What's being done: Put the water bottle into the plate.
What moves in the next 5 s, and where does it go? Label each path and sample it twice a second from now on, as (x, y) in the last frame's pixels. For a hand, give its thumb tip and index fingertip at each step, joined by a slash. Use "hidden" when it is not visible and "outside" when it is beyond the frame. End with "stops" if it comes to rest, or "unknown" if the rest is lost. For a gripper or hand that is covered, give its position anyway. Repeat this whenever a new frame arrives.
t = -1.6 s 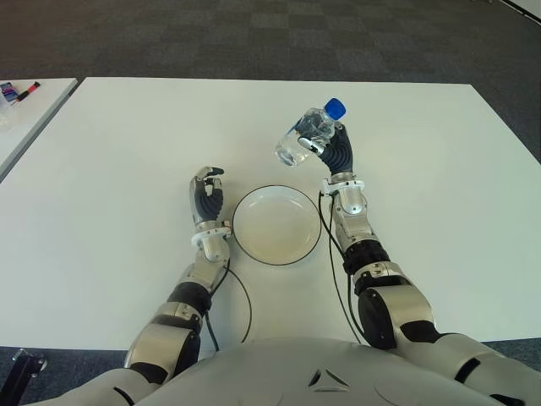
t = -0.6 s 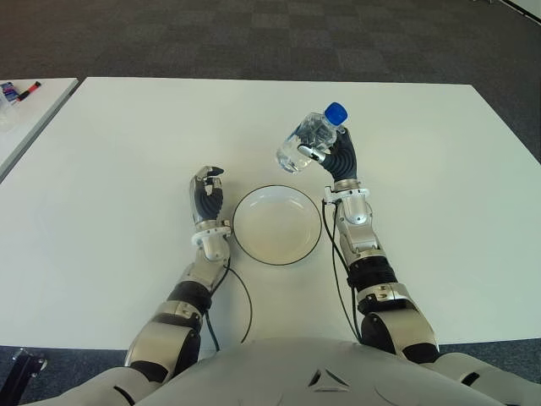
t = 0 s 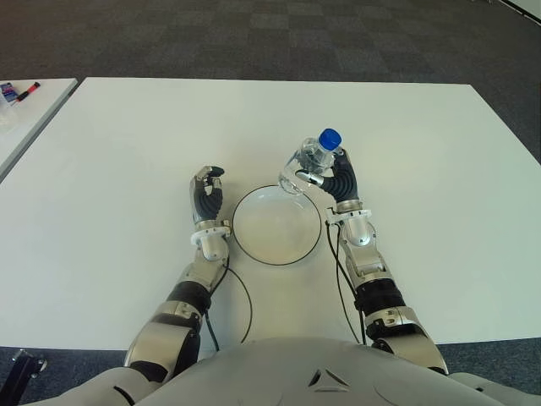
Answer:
clear water bottle with blue cap: (309, 162) (309, 171) (309, 179) (309, 184) (309, 192) (310, 193) (308, 193) (306, 194) (303, 195) (301, 193) (298, 191)
right robot hand: (297, 173)/(322, 149) (297, 181)/(321, 156) (297, 189)/(320, 163) (298, 194)/(320, 167) (298, 199)/(318, 173) (298, 200)/(318, 174) (296, 200)/(316, 174) (295, 200)/(313, 174) (293, 200)/(311, 174) (290, 200)/(307, 173) (286, 200)/(303, 173)

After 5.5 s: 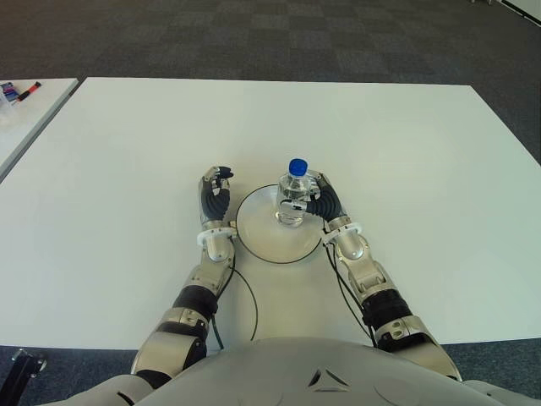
clear water bottle with blue cap: (292, 194) (287, 195) (286, 196) (283, 199) (281, 201) stops
right robot hand: (281, 203)/(298, 173) (276, 206)/(292, 173) (274, 207)/(291, 174) (274, 210)/(289, 176) (274, 212)/(287, 178) (274, 212)/(287, 178) (274, 212)/(287, 178) (276, 207)/(286, 174) (282, 203)/(282, 167) (285, 201)/(282, 164) (287, 197)/(282, 161)

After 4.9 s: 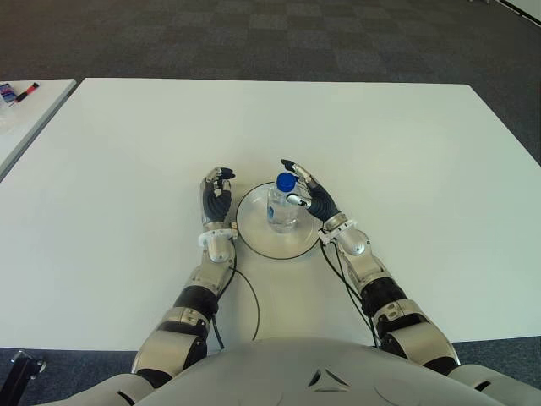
right robot hand: (287, 198)/(282, 162) (288, 196)/(282, 160) (289, 195)/(283, 160) (291, 196)/(283, 161) (296, 191)/(293, 152) (307, 179)/(315, 128) (311, 175)/(323, 121) (317, 173)/(331, 131) (333, 162)/(339, 142) (341, 154)/(340, 144) (335, 157)/(337, 146)

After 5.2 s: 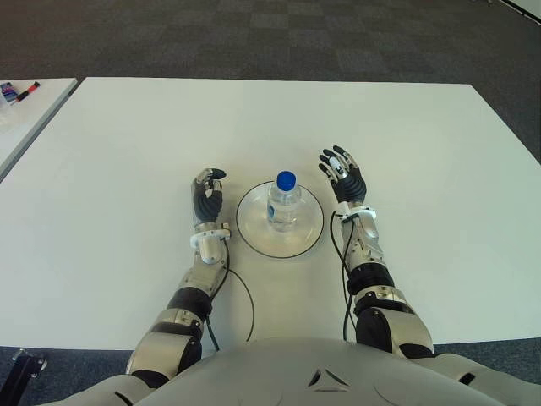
left robot hand: (209, 183)/(225, 175) (207, 182)/(223, 173) (207, 181)/(223, 173) (201, 180)/(219, 172) (196, 180)/(215, 171) (192, 179)/(212, 170) (190, 178)/(210, 169) stops
right robot hand: (331, 159)/(335, 147) (329, 164)/(335, 153) (333, 162)/(332, 157) (332, 161)/(333, 157) (332, 160)/(334, 157) (330, 160)/(334, 156) (327, 160)/(333, 155) (326, 160)/(332, 153) (325, 160)/(332, 152) (321, 161)/(329, 153) (320, 164)/(328, 155)

